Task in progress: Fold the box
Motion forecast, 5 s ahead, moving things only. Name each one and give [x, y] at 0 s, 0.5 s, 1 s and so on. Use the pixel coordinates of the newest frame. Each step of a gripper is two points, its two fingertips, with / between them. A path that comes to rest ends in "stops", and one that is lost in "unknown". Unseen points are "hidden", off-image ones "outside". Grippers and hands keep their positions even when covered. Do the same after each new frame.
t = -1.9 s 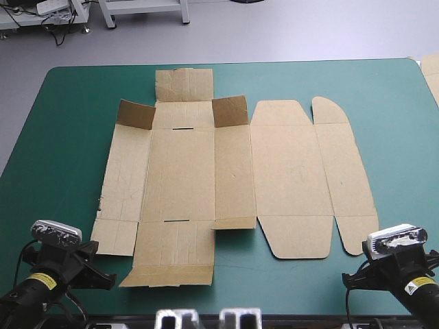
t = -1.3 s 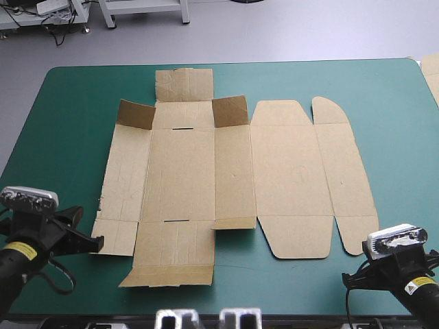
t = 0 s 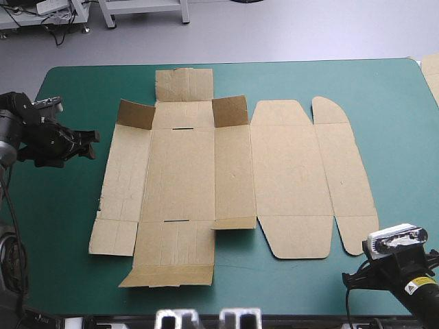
brown cardboard box: [230, 178] [230, 178] [230, 178] [232, 178] [245, 176] [235, 177] [242, 154] [265, 175] [263, 191] [245, 201] [242, 209]
left gripper: [89, 147]/[94, 158] [100, 195]/[111, 195] [116, 200]/[129, 192] [127, 194]/[144, 183] [140, 193]/[151, 191] [132, 186]/[136, 187] [136, 137]/[140, 139] [167, 107]/[169, 110] [207, 102]/[207, 107] [204, 102]/[204, 107] [202, 118]/[203, 123]
right gripper: [364, 245]/[368, 243] [364, 245]/[368, 243] [364, 245]/[368, 243] [364, 245]/[368, 243] [364, 245]/[368, 243] [364, 245]/[368, 243] [364, 245]/[368, 243] [364, 245]/[368, 243] [366, 241]/[371, 239] [375, 216]/[380, 213] [370, 153]/[374, 149]

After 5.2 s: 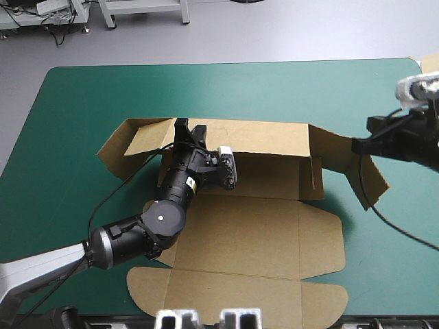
brown cardboard box: [240, 213] [238, 215] [236, 216] [229, 217] [227, 218] [226, 219] [226, 219] [226, 219] [226, 219] [227, 219] [232, 219]
left gripper: [202, 125]/[202, 130] [204, 128]/[205, 132] [203, 129]/[204, 134] [200, 128]/[201, 133] [200, 129]/[200, 134] [201, 130]/[202, 135] [204, 131]/[205, 135] [204, 130]/[205, 135] [204, 130]/[205, 135] [207, 129]/[207, 135] [213, 127]/[213, 134]
right gripper: [368, 124]/[372, 119] [352, 100]/[356, 95] [335, 131]/[338, 126] [326, 146]/[329, 142] [312, 165]/[314, 161] [304, 179]/[307, 173] [302, 180]/[309, 173] [297, 180]/[312, 169] [290, 187]/[306, 175] [290, 176]/[308, 168] [294, 169]/[309, 163]

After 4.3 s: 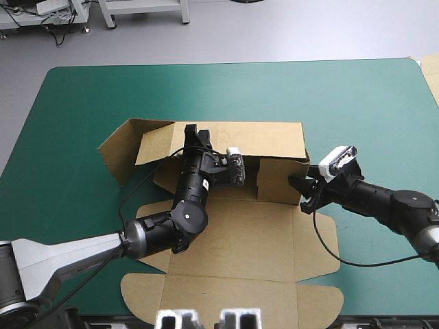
brown cardboard box: [226, 219] [230, 219] [234, 219] [242, 222] [244, 222] [251, 222] [252, 214] [253, 214] [258, 217] [259, 212] [259, 211]
left gripper: [204, 130]/[205, 135] [211, 128]/[211, 134] [217, 126]/[217, 133] [245, 143]/[244, 152] [248, 134]/[253, 140] [181, 74]/[186, 78] [115, 92]/[117, 96] [84, 107]/[85, 111] [82, 115]/[83, 119] [83, 120]/[84, 124] [84, 135]/[84, 139]
right gripper: [288, 179]/[307, 170] [292, 171]/[308, 165] [297, 164]/[310, 160] [298, 161]/[310, 158] [298, 160]/[310, 157] [300, 155]/[311, 151] [309, 137]/[319, 135] [310, 133]/[319, 130] [296, 132]/[305, 129] [295, 133]/[305, 130] [316, 99]/[331, 98]

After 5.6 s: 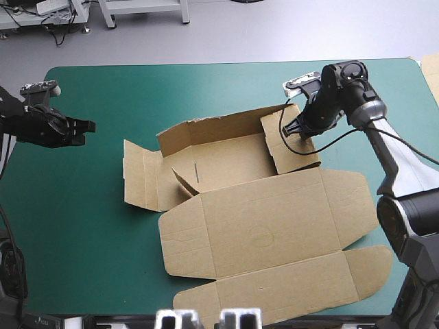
brown cardboard box: [259, 211] [260, 215] [264, 206] [274, 180] [271, 149] [263, 130] [260, 124] [259, 130] [258, 133] [257, 135] [251, 136]
left gripper: [84, 138]/[84, 142] [85, 133]/[85, 138] [91, 128]/[92, 133] [107, 120]/[108, 128] [119, 105]/[120, 114] [127, 91]/[128, 98] [144, 83]/[146, 89] [155, 82]/[156, 86] [169, 83]/[170, 89] [177, 83]/[177, 90] [175, 91]/[175, 98]
right gripper: [303, 138]/[316, 134] [299, 143]/[309, 138] [308, 133]/[316, 128] [335, 101]/[344, 98] [360, 77]/[370, 74] [354, 65]/[364, 62] [343, 55]/[352, 52] [330, 57]/[339, 54] [325, 58]/[334, 55] [322, 59]/[331, 55] [310, 63]/[319, 59]

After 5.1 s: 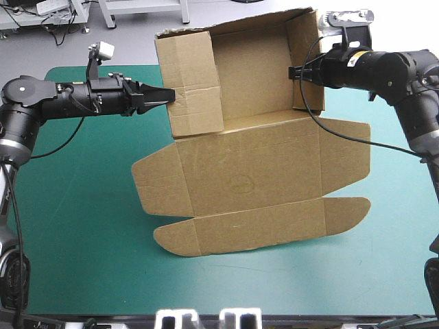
brown cardboard box: [250, 136] [238, 148] [234, 163] [234, 190] [232, 207] [232, 209] [231, 208] [232, 208] [232, 208] [232, 208] [268, 198]
left gripper: [175, 93]/[174, 99] [169, 96]/[162, 102] [172, 102]/[162, 106] [180, 125]/[171, 126] [180, 141]/[173, 140] [182, 145]/[174, 143] [184, 137]/[171, 133] [170, 102]/[161, 100] [147, 89]/[140, 88] [101, 153]/[94, 151] [76, 187]/[68, 185]
right gripper: [308, 64]/[317, 60] [294, 74]/[303, 70] [297, 96]/[306, 94] [295, 126]/[303, 126] [286, 143]/[294, 142] [283, 152]/[293, 147] [285, 149]/[299, 144] [296, 134]/[312, 130] [299, 129]/[317, 126] [288, 142]/[302, 140] [322, 138]/[332, 136]

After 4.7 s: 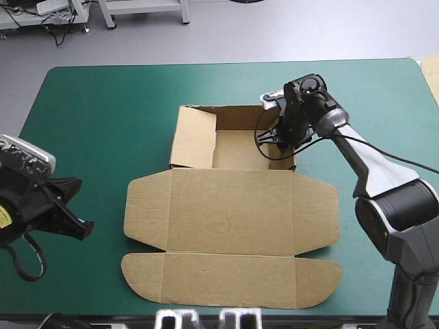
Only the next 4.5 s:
brown cardboard box: [232, 208] [289, 193] [338, 183] [356, 186] stops
left gripper: [80, 182]/[73, 180] [73, 190]/[66, 187] [68, 207]/[61, 204] [70, 234]/[64, 232] [73, 242]/[66, 241] [69, 241]/[63, 239] [71, 242]/[65, 240] [82, 250]/[77, 247] [95, 260]/[90, 257] [108, 271]/[103, 267]
right gripper: [282, 151]/[293, 148] [345, 131]/[355, 130] [404, 125]/[411, 125] [431, 145]/[436, 143] [422, 146]/[433, 143] [428, 124]/[437, 123] [404, 124]/[414, 123] [363, 161]/[376, 157] [362, 203]/[375, 199] [361, 246]/[375, 242]

